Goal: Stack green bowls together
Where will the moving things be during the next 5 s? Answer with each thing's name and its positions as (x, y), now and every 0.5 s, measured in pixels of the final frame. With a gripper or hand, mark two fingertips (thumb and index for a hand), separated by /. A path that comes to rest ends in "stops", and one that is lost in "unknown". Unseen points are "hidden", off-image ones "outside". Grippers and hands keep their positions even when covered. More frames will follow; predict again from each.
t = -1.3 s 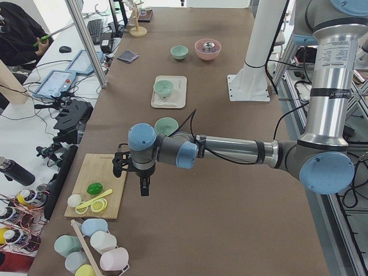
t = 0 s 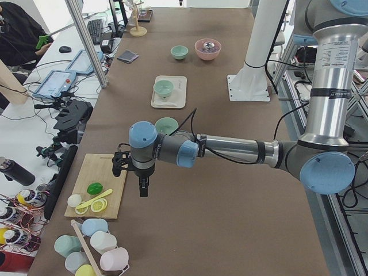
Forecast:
robot's left gripper: (144, 194)/(145, 174) (145, 194)/(146, 174) (144, 194)/(146, 174) (144, 194)/(146, 174) (145, 194)/(146, 175) (145, 197)/(146, 177) (143, 189)/(145, 169) (142, 178)/(144, 159) (139, 162)/(142, 145) (143, 146)/(146, 131) (153, 135)/(154, 122)
robot's right gripper: (181, 6)/(182, 2) (181, 6)/(182, 2) (181, 6)/(182, 2) (181, 6)/(182, 2) (180, 5)/(181, 1) (180, 5)/(180, 1) (179, 5)/(179, 1) (174, 10)/(174, 5) (168, 17)/(168, 12) (166, 26)/(166, 20) (166, 30)/(166, 24)

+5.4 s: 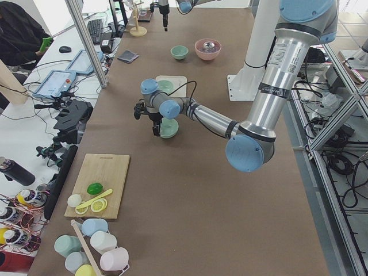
green bowl: (167, 128) (167, 128) (167, 128) (166, 128) (166, 128) (166, 124) (165, 119) (163, 113) (161, 106) (160, 104) (160, 104)
robot's left gripper: (159, 136)/(160, 124) (162, 142)/(165, 130) (163, 140)/(164, 133) (163, 139)/(165, 133) (164, 138)/(165, 134) (165, 135)/(165, 134) (165, 128)/(165, 128) (161, 117)/(161, 117) (160, 113)/(160, 113) stops
robot's right gripper: (166, 31)/(167, 25) (166, 33)/(167, 27) (166, 33)/(167, 27) (166, 33)/(167, 27) (167, 33)/(167, 27) (167, 33)/(167, 27) (167, 33)/(167, 27) (169, 37)/(169, 30) (173, 44)/(173, 38) (177, 48)/(177, 43) (178, 49)/(178, 45)

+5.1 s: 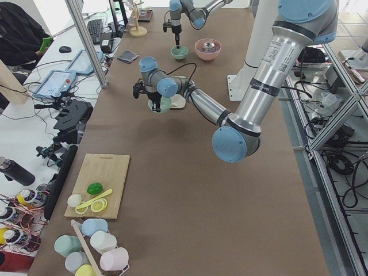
green bowl: (160, 103) (159, 101) (158, 99) (158, 95) (160, 87) stops
green bowl: (179, 52) (177, 50) (175, 48) (173, 46) (171, 46) stops
robot's left gripper: (159, 112)/(159, 111) (158, 112)/(159, 111) (158, 111)/(158, 110) (158, 102)/(158, 102) (161, 93)/(161, 92) stops
robot's right gripper: (178, 48)/(178, 46) (178, 47)/(178, 47) (177, 45)/(177, 44) (173, 41)/(173, 41) (172, 41)/(172, 40) stops

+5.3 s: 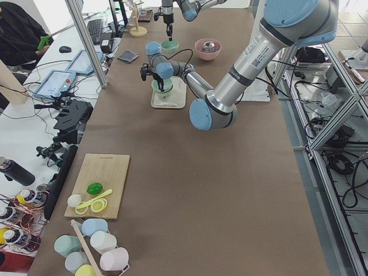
robot's left gripper: (163, 91)/(163, 91) (163, 91)/(163, 91) (163, 91)/(163, 91) (163, 91)/(163, 91) (163, 92)/(163, 91) (164, 91)/(164, 91) (164, 92)/(164, 92) (164, 92)/(164, 92) (163, 92)/(163, 92) (163, 95)/(162, 88) (160, 94)/(159, 84)

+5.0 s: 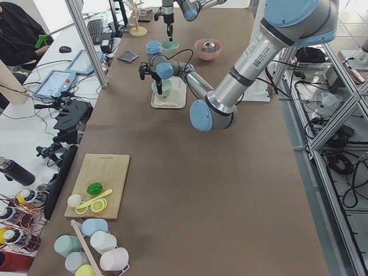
green bowl: (170, 47) (169, 53) (169, 59) (168, 65) hidden hidden hidden hidden hidden hidden hidden
robot's left gripper: (160, 94)/(159, 84) (157, 100)/(157, 88) (157, 104)/(157, 93) (157, 106)/(158, 94) stops
robot's right gripper: (171, 41)/(171, 41) (169, 43)/(169, 43) (169, 52)/(169, 51) (166, 61)/(167, 61) (163, 68)/(163, 68) (164, 71)/(164, 71) (163, 72)/(163, 72) (162, 73)/(163, 73) (162, 74)/(162, 74) stops

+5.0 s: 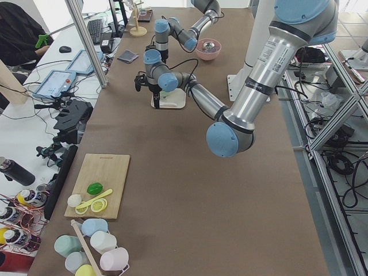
person's hand: (49, 45)/(44, 47) (49, 45)/(44, 47) (49, 45)/(44, 47) (49, 45)/(44, 47) (49, 45)/(44, 47) (49, 45)/(44, 47) (49, 45)/(44, 47) (49, 43)/(44, 45) (49, 42)/(44, 44) (49, 41)/(44, 43) (47, 41)/(41, 38)
robot's left gripper: (158, 108)/(158, 96) (158, 108)/(158, 96) (158, 108)/(158, 96) (158, 108)/(158, 96) (158, 108)/(158, 96) (158, 108)/(158, 96) (157, 108)/(158, 96) (157, 108)/(158, 96) (157, 108)/(157, 96) (153, 109)/(153, 96) (143, 126)/(145, 113)
robot's right gripper: (162, 76)/(162, 75) (162, 76)/(162, 75) (162, 76)/(162, 76) (162, 76)/(162, 76) (162, 77)/(162, 77) (162, 77)/(162, 77) (162, 77)/(162, 77) (162, 77)/(162, 77) (161, 78)/(163, 73) (163, 71)/(165, 65) (165, 54)/(166, 46)

